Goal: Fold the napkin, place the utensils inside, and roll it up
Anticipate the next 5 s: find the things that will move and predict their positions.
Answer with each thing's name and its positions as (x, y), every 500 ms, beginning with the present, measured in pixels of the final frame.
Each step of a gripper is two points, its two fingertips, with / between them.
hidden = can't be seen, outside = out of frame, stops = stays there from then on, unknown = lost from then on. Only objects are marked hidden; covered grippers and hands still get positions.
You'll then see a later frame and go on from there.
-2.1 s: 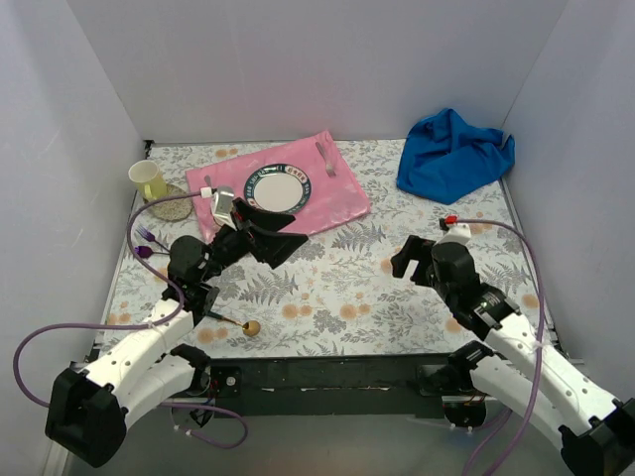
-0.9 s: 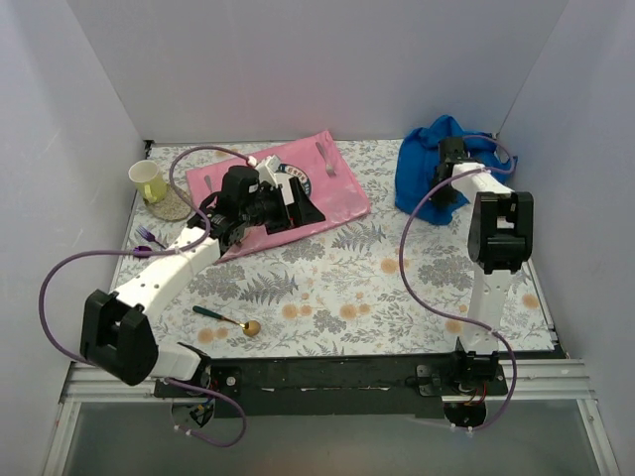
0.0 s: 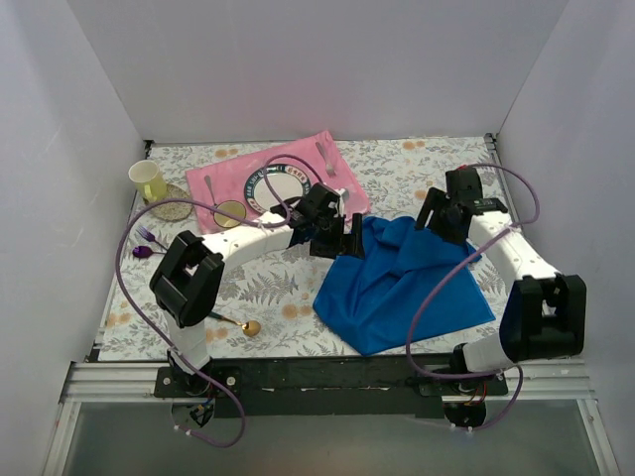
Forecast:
blue cloth napkin: (402, 285) (402, 285) (402, 284) (410, 270) (427, 249) (452, 233) (434, 272) (422, 280) (422, 280) (422, 277) (424, 273)
robot's left gripper: (335, 256)/(364, 256) (364, 230)/(395, 234) (385, 228)/(402, 235) (397, 217)/(399, 218) (405, 158)/(408, 159) (399, 167)/(401, 169) (409, 190)/(412, 191) (350, 201)/(383, 203) (357, 254)/(376, 256) (351, 269)/(371, 271) (336, 242)/(365, 242)
robot's right gripper: (417, 228)/(442, 238) (458, 243)/(481, 260) (467, 247)/(476, 252) (469, 229)/(469, 229) (536, 187)/(536, 187) (587, 206)/(587, 206) (531, 198)/(531, 198) (472, 202)/(495, 205) (433, 243)/(444, 245) (437, 231)/(449, 235) (409, 195)/(430, 196)

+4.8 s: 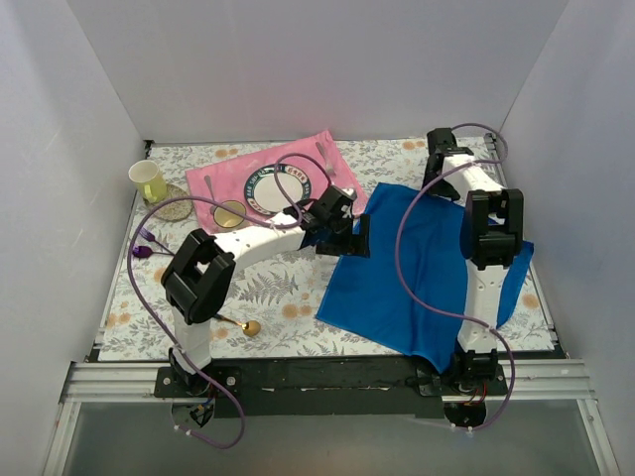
blue cloth napkin: (424, 273) (424, 273) (424, 272) (424, 269) (423, 263) (421, 262) (420, 260) (420, 260) (424, 244) (419, 239) (417, 237)
robot's left gripper: (339, 253)/(368, 254) (335, 253)/(360, 253) (337, 259)/(357, 258) (353, 252)/(357, 252) (349, 226)/(351, 226) (347, 221)/(354, 221) (334, 235)/(355, 234) (339, 229)/(354, 228) (341, 226)/(356, 225) (328, 237)/(350, 236) (284, 209)/(312, 198)
robot's right gripper: (432, 197)/(451, 200) (384, 183)/(404, 182) (389, 189)/(397, 188) (393, 178)/(393, 178) (395, 161)/(395, 161) (426, 197)/(440, 200) (456, 251)/(473, 258) (458, 256)/(474, 263) (454, 233)/(469, 237) (442, 236)/(460, 238) (362, 235)/(381, 229)

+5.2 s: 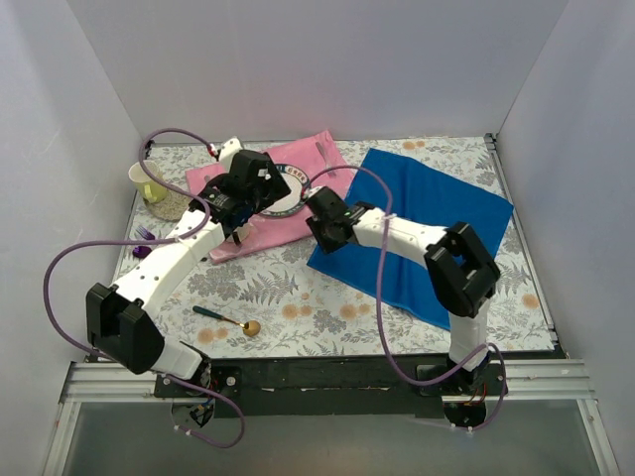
blue cloth napkin: (417, 237) (417, 237) (417, 237) (416, 238) (415, 243) (413, 248) (426, 243) (440, 236) (442, 234) stops
robot's left gripper: (254, 202)/(282, 185) (237, 214)/(264, 196) (236, 214)/(263, 196) (246, 217)/(272, 202) (258, 230)/(284, 217) (259, 230)/(285, 217) (270, 228)/(295, 216) (286, 233)/(311, 223) (293, 235)/(318, 225) (295, 233)/(320, 224) (301, 231)/(327, 221)
robot's right gripper: (325, 248)/(333, 243) (305, 262)/(318, 253) (305, 263)/(314, 257) (304, 267)/(304, 267) (308, 276)/(308, 276) (305, 268)/(305, 268) (387, 214)/(387, 214) (456, 207)/(456, 207) (469, 197)/(469, 197) (480, 198)/(480, 198) (491, 194)/(491, 194)

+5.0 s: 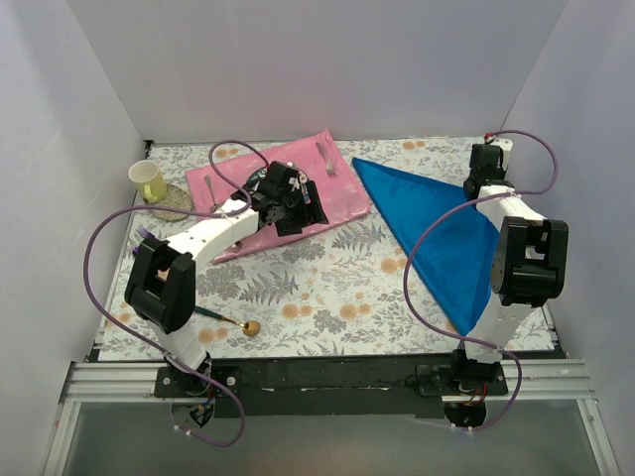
robot's left gripper: (301, 231)/(327, 221) (302, 229)/(328, 219) (302, 229)/(330, 219) (303, 227)/(331, 217) (319, 216)/(344, 206) (356, 180)/(366, 176) (369, 182)/(373, 180) (380, 177)/(384, 175) (383, 157)/(384, 156) (373, 171)/(374, 170) (378, 167)/(390, 161)
robot's right gripper: (491, 194)/(491, 194) (496, 189)/(496, 189) (499, 179)/(499, 179) (495, 186)/(495, 186) (476, 188)/(497, 192) (465, 248)/(476, 253) (473, 303)/(473, 303) (471, 315)/(471, 315) (470, 310)/(470, 310) (459, 267)/(459, 267) (433, 265)/(450, 274)

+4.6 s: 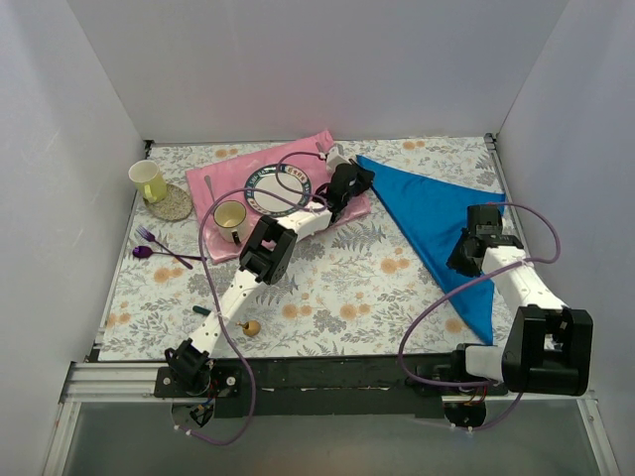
gold spoon with green handle: (229, 319) (229, 319) (229, 319) (229, 319) (229, 319) (229, 319) (231, 318) (299, 271) (405, 220) (420, 230) (419, 231)
robot's left gripper: (372, 173)/(373, 172) (387, 153)/(401, 146) (298, 170)/(325, 157) (187, 211)/(214, 186) (200, 212)/(225, 187) (192, 206)/(216, 180) (190, 206)/(214, 180) (190, 198)/(216, 172) (255, 193)/(283, 179) (284, 210)/(307, 198) (287, 210)/(310, 199)
robot's right gripper: (451, 266)/(457, 269) (431, 266)/(448, 275) (356, 251)/(378, 245) (265, 316)/(277, 305) (265, 332)/(276, 331) (258, 326)/(268, 329) (256, 332)/(256, 332) (303, 286)/(303, 286) (426, 241)/(426, 241) (433, 258)/(433, 258) (433, 251)/(433, 251)

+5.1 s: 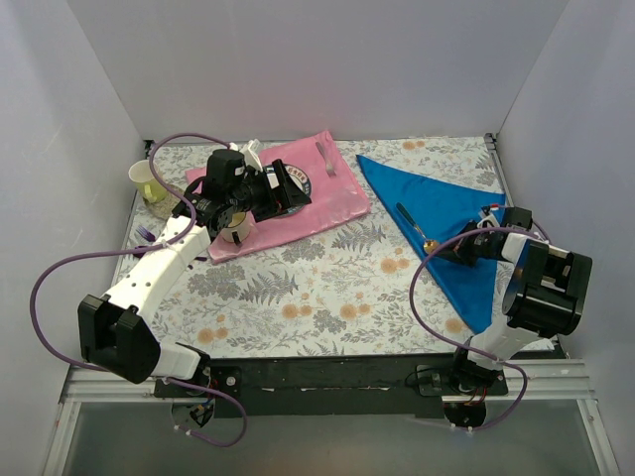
robot's left gripper: (287, 210)/(310, 199) (290, 211)/(313, 201) (291, 212)/(314, 203) (291, 216)/(314, 207) (304, 225)/(333, 226) (305, 227)/(335, 230) stops
robot's right gripper: (434, 251)/(434, 251) (434, 256)/(434, 256) (433, 257)/(434, 259) (444, 249)/(457, 258) (460, 237)/(475, 246) (480, 236)/(497, 244) (434, 253)/(446, 261) (437, 256)/(444, 262) (439, 256)/(442, 260) (439, 258)/(440, 259) (437, 252)/(450, 266)

